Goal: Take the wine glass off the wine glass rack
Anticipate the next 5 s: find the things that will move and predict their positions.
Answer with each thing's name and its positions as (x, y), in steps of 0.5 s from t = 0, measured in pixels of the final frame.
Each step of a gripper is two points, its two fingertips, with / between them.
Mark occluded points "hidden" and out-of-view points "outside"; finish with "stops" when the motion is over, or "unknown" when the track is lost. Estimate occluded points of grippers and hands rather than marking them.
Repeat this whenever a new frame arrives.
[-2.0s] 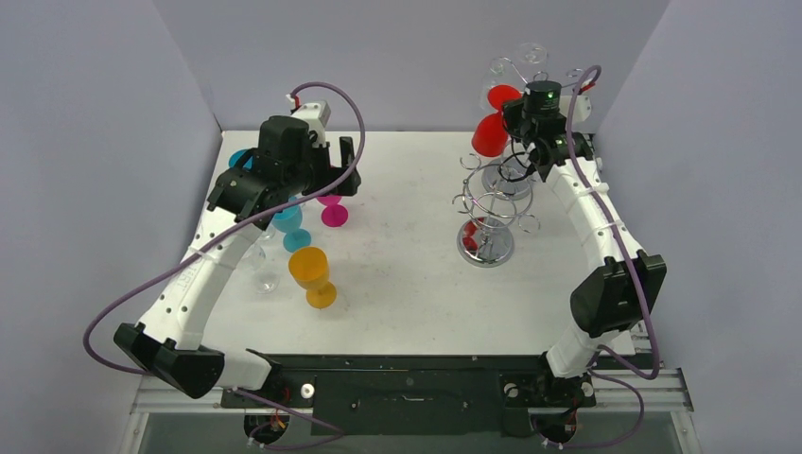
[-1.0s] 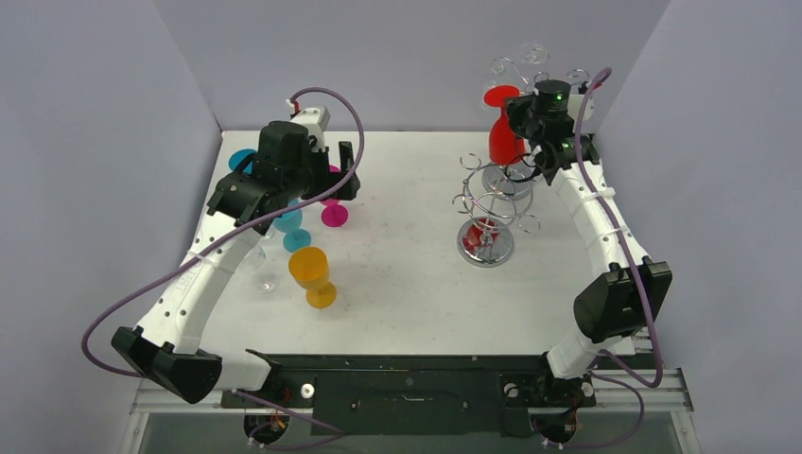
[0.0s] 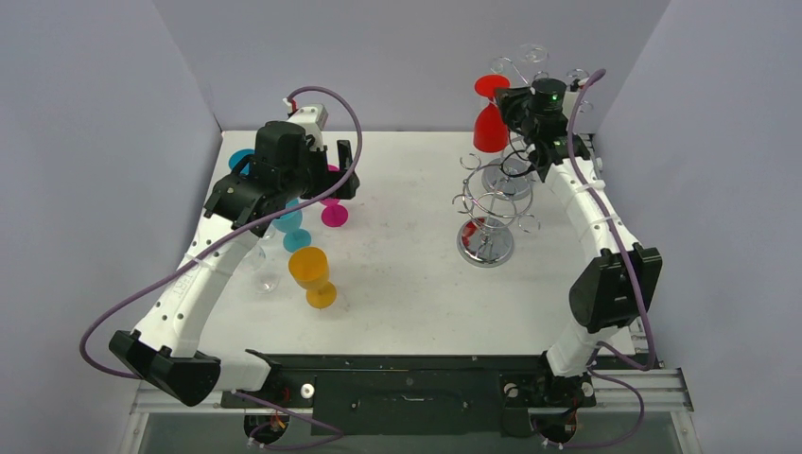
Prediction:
red wine glass: (491, 115) (500, 116) (510, 114) (517, 123) (505, 118) (481, 79) (447, 71) (414, 64) (394, 68) (391, 69) (360, 52)
robot's left gripper: (318, 180)/(357, 181) (318, 180)/(357, 181) (318, 179)/(357, 181) (323, 179)/(361, 179) (338, 178)/(374, 176) (374, 142)/(401, 136) (368, 110)/(378, 101) (367, 96)/(366, 91) (363, 87)/(358, 87) (359, 82)/(359, 82) (341, 53)/(341, 53)
robot's right gripper: (497, 91)/(497, 91) (506, 90)/(506, 90) (518, 91)/(518, 91) (526, 101)/(526, 101) (518, 97)/(518, 97) (505, 63)/(505, 63) (454, 49)/(454, 49) (446, 44)/(446, 44) (442, 50)/(442, 50) (446, 52)/(446, 52) (490, 55)/(479, 81)

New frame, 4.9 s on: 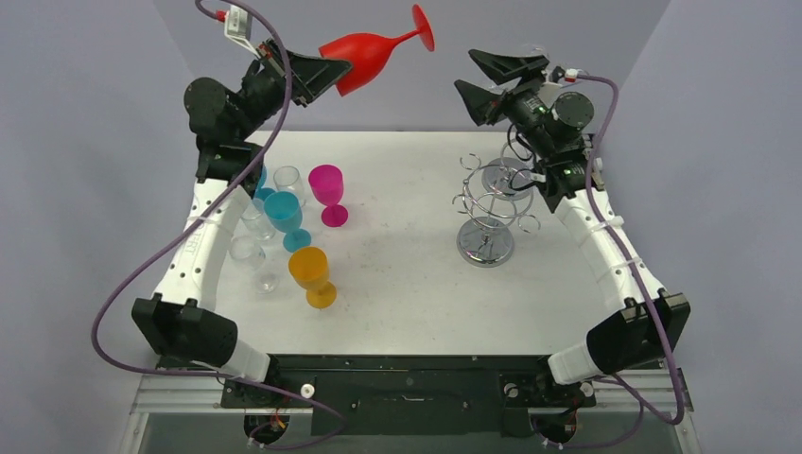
red wine glass: (372, 54) (316, 55) (301, 132) (305, 152) (311, 161) (313, 164) (316, 165) (323, 166) stops
robot's left gripper: (349, 62)/(349, 62) (310, 51)/(310, 51) (312, 123)/(312, 123) (318, 145)/(318, 145) (323, 156)/(323, 156) (325, 160)/(325, 160) (321, 160)/(328, 160) (317, 157)/(334, 155) (313, 153)/(341, 149) (309, 130)/(343, 124) (319, 120)/(357, 118)
robot's right gripper: (471, 54)/(458, 78) (521, 59)/(525, 85) (519, 90)/(530, 113) (516, 98)/(529, 120) (513, 104)/(526, 126) (509, 107)/(522, 129) (509, 108)/(522, 129) (509, 108)/(522, 129) (519, 110)/(535, 131) (545, 104)/(562, 127) (553, 115)/(562, 129)

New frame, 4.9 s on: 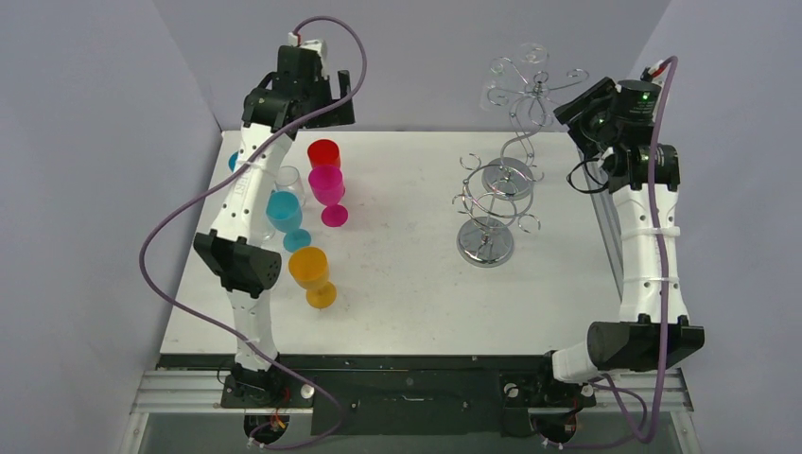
tall chrome glass rack: (525, 127) (525, 127) (525, 127) (525, 127) (526, 127) (527, 128) (530, 132) (534, 136) (542, 141) (553, 150) (565, 163)
clear champagne flute: (525, 78) (525, 78) (525, 78) (525, 78) (524, 78) (522, 80) (522, 84) (522, 88) (527, 93) (538, 102) (551, 113)
clear wine glass: (496, 87) (496, 87) (496, 87) (496, 87) (496, 88) (496, 91) (498, 96) (501, 101) (505, 107) (515, 114) (526, 125)
robot's left gripper: (314, 120)/(351, 117) (327, 136)/(368, 137) (319, 142)/(360, 143) (316, 142)/(357, 143) (317, 143)/(358, 145) (321, 145)/(362, 146) (328, 147)/(369, 150) (334, 148)/(375, 151) (340, 151)/(381, 154) (349, 155)/(390, 159) (361, 160)/(401, 166)
robot's right gripper: (557, 112)/(567, 129) (548, 121)/(553, 131) (548, 124)/(549, 128) (547, 124)/(548, 124) (552, 124)/(552, 124) (563, 125)/(563, 125) (571, 127)/(571, 127) (580, 131)/(580, 131) (586, 135)/(586, 135) (600, 144)/(600, 144) (612, 158)/(612, 158)

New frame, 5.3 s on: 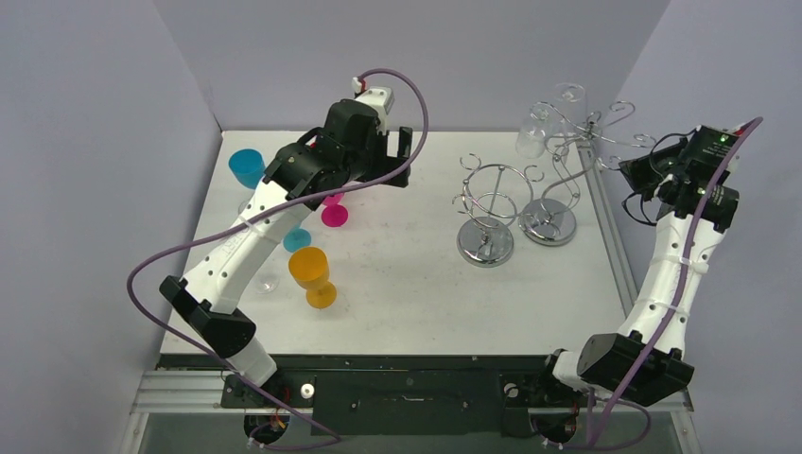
robot's left gripper: (368, 164)/(408, 170) (374, 166)/(414, 172) (377, 167)/(416, 175) (374, 174)/(413, 181) (370, 176)/(409, 184) (368, 175)/(407, 184) (370, 176)/(409, 185) stops
robot's right gripper: (622, 165)/(622, 165) (626, 176)/(626, 176) (630, 163)/(636, 186) (631, 163)/(641, 192) (617, 106)/(627, 130) (610, 75)/(617, 94) (598, 92)/(602, 103) (588, 99)/(592, 107) (586, 100)/(589, 107) (582, 100)/(584, 106) (578, 102)/(579, 106)

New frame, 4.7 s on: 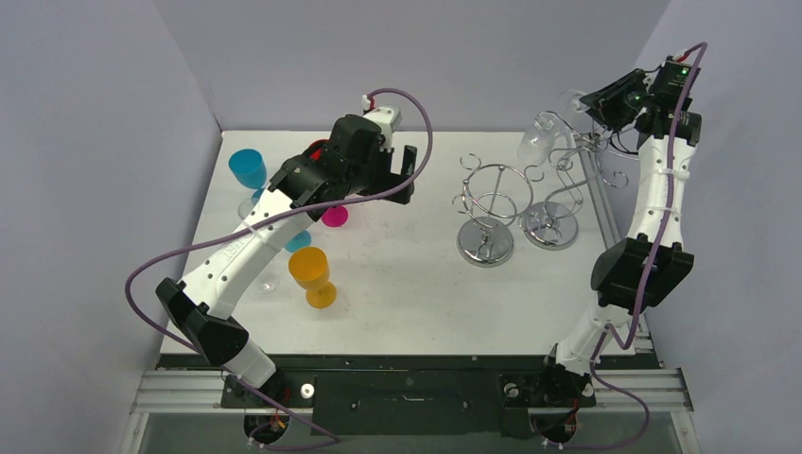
clear champagne flute: (564, 125) (560, 124) (565, 125) (566, 125) (568, 124) (569, 123) (574, 118) (579, 113) stops
robot's right gripper: (580, 101)/(582, 107) (576, 103)/(577, 104) (583, 105)/(583, 105) (584, 105)/(584, 105) (586, 102)/(586, 102) (587, 101)/(587, 101) (594, 95)/(594, 95) (600, 90)/(600, 90) stops

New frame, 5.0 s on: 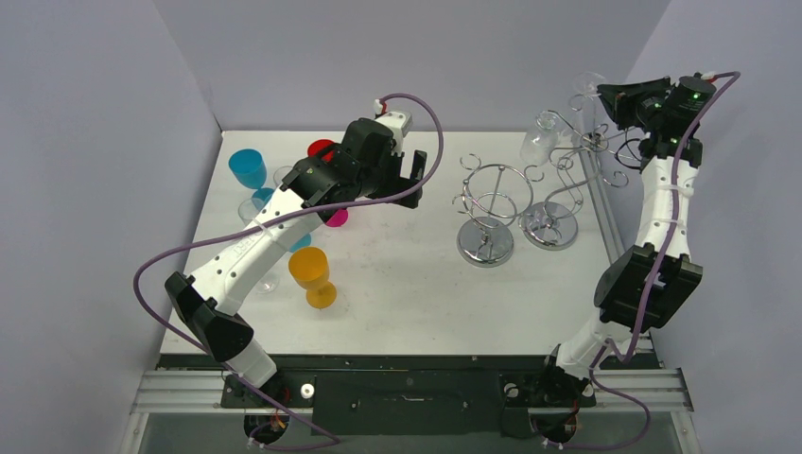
clear champagne flute: (579, 113) (581, 116) (577, 116) (563, 111) (547, 101) (528, 84) (499, 60) (451, 70) (436, 77) (427, 77) (420, 78)
robot's left gripper: (382, 183)/(420, 193) (382, 184)/(420, 195) (383, 184)/(420, 195) (382, 186)/(419, 196) (381, 185)/(418, 195) (372, 180)/(409, 188) (359, 151)/(392, 149) (365, 121)/(381, 112) (375, 112)/(380, 101) (381, 107)/(378, 98) (377, 101)/(373, 97)
robot's right gripper: (599, 89)/(599, 89) (602, 89)/(602, 89) (597, 93)/(597, 93) (578, 92)/(578, 92) (566, 74)/(566, 74) (547, 57)/(547, 57) (522, 34)/(522, 34) (485, 49)/(485, 49) (483, 55)/(483, 55) (481, 53)/(481, 53) (477, 59)/(477, 59)

